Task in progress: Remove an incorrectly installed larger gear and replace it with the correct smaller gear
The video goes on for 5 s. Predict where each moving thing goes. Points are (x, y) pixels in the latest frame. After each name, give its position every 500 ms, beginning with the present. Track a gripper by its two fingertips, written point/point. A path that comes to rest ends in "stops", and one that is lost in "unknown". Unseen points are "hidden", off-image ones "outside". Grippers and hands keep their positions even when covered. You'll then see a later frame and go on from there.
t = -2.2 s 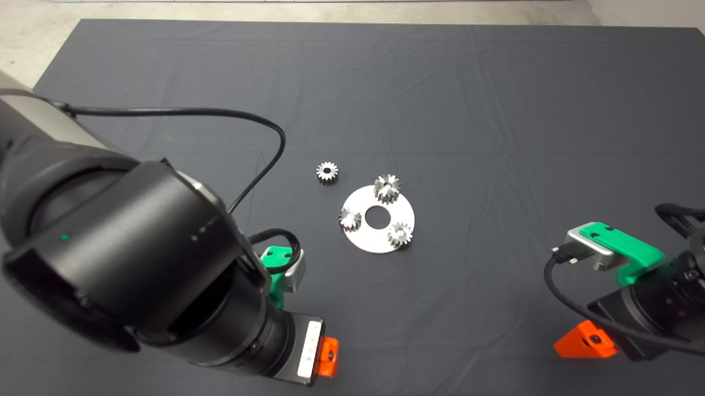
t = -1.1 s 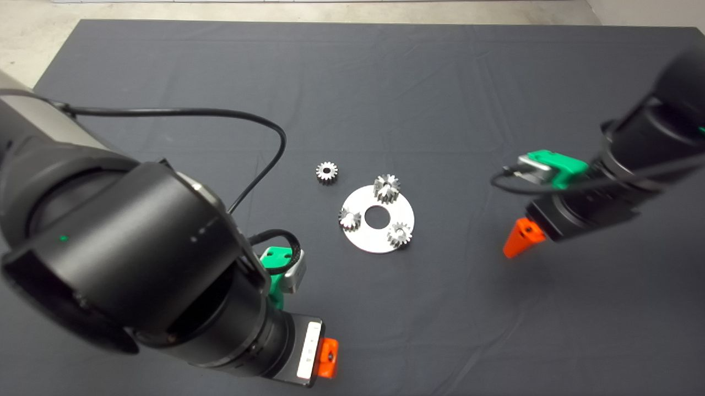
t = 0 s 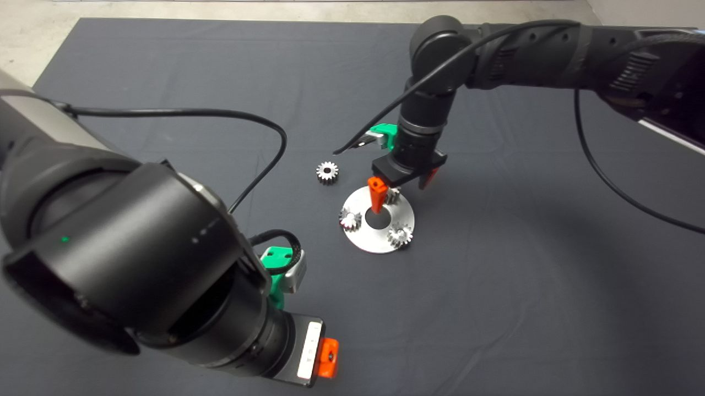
robot's right gripper: (374, 212)/(414, 191) (376, 198)/(412, 176) (379, 199)/(414, 177) (375, 203)/(410, 181) (373, 202)/(404, 182) (373, 205)/(401, 186) (374, 206)/(398, 190) stops

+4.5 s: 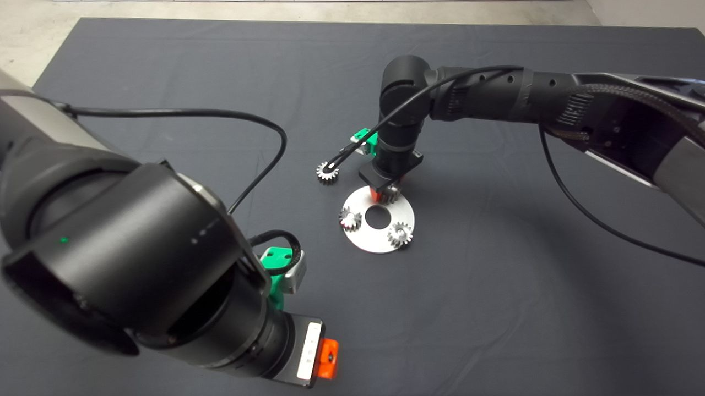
larger metal gear: (387, 188) (387, 188) (387, 188) (387, 187) (388, 180) (388, 167) (406, 161) (440, 161) (454, 174) (460, 194) (462, 199)
robot's right gripper: (378, 199)/(395, 187) (378, 199)/(394, 187) (378, 199)/(394, 187) (378, 198)/(394, 186) (378, 187)/(395, 175) (379, 168)/(396, 156) (393, 163)/(411, 152) (428, 168)/(445, 157) (450, 178)/(468, 168) (452, 202)/(469, 192) (454, 205)/(471, 194)

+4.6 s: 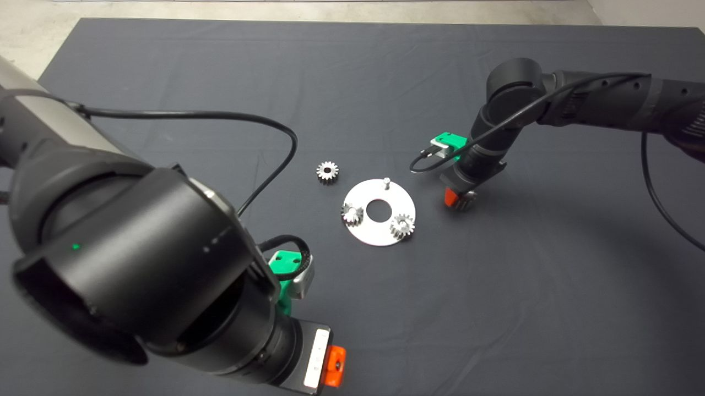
robot's left gripper: (253, 365)/(333, 379) (253, 365)/(333, 378) (253, 365)/(333, 379) (253, 365)/(333, 379) (253, 365)/(333, 379) (253, 365)/(332, 378) (256, 360)/(334, 371) (275, 308)/(346, 315) (291, 261)/(355, 269) (289, 221)/(348, 228) (295, 198)/(346, 203)
robot's right gripper: (452, 204)/(468, 194) (454, 205)/(471, 194) (454, 205)/(471, 194) (453, 205)/(473, 193) (451, 206)/(474, 192) (451, 195)/(479, 179) (496, 176)/(528, 161) (540, 244)/(574, 220) (558, 280)/(594, 252) (583, 307)/(621, 277) (608, 328)/(646, 296)

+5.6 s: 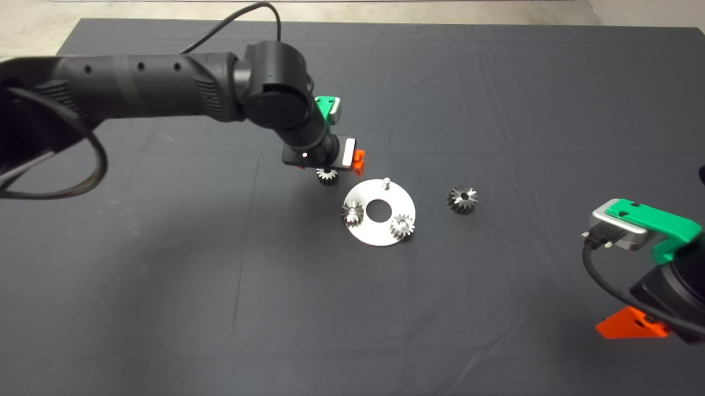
robot's left gripper: (310, 170)/(358, 173) (319, 168)/(363, 172) (313, 160)/(357, 167) (310, 159)/(353, 166) (307, 162)/(350, 169) (310, 175)/(349, 181) (312, 175)/(346, 180) (315, 174)/(345, 179) stops

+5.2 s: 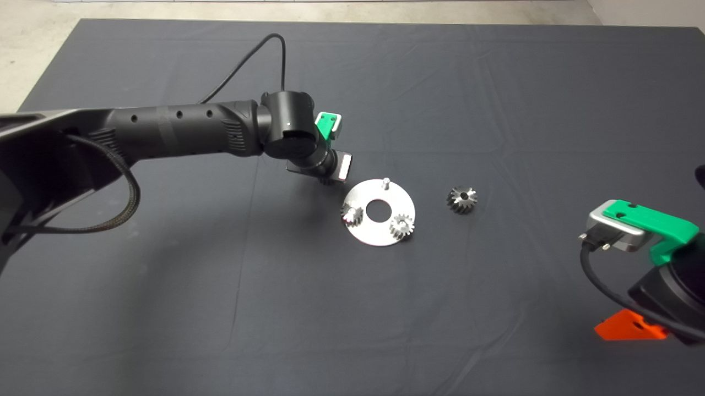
smaller metal gear: (327, 173) (327, 173) (327, 173) (328, 173) (328, 173) (330, 173) (338, 164) (347, 157) (360, 164) (374, 171) (379, 173)
robot's left gripper: (322, 173)/(341, 176) (322, 173)/(340, 176) (323, 173)/(339, 176) (325, 172)/(339, 176) (326, 172)/(339, 176) (326, 173)/(339, 176) (335, 171)/(348, 174) (346, 152)/(360, 154) (357, 162)/(371, 164) (369, 170)/(383, 173) (374, 174)/(388, 177)
robot's right gripper: (610, 335)/(647, 302) (610, 335)/(648, 302) (610, 335)/(648, 302) (610, 335)/(647, 301) (610, 335)/(647, 301) (609, 333)/(646, 300) (608, 330)/(646, 298) (608, 331)/(646, 298) (606, 331)/(643, 298) (601, 328)/(637, 291) (602, 330)/(638, 292)

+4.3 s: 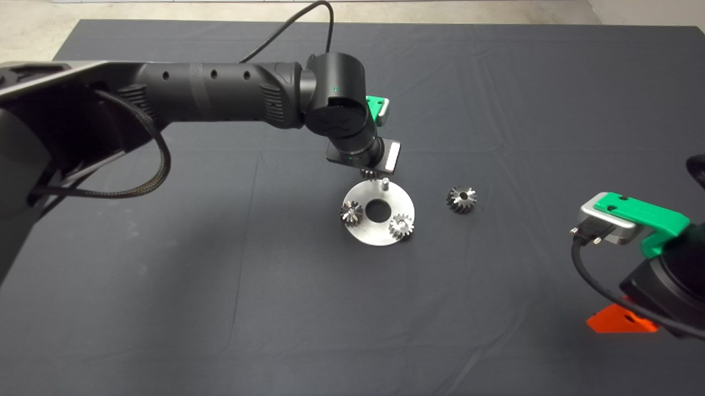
smaller metal gear: (371, 169) (377, 172) (382, 175) (383, 174) (386, 171) (380, 165) (382, 167) (383, 169) (383, 169) (384, 175) (385, 177)
robot's left gripper: (367, 167)/(381, 170) (373, 174)/(388, 177) (380, 173)/(395, 176) (380, 170)/(395, 173) (382, 167)/(396, 170) (377, 163)/(391, 166) (378, 164)/(392, 167) (379, 166)/(393, 168) (379, 166)/(394, 169) (382, 171)/(396, 174) (382, 175)/(396, 178)

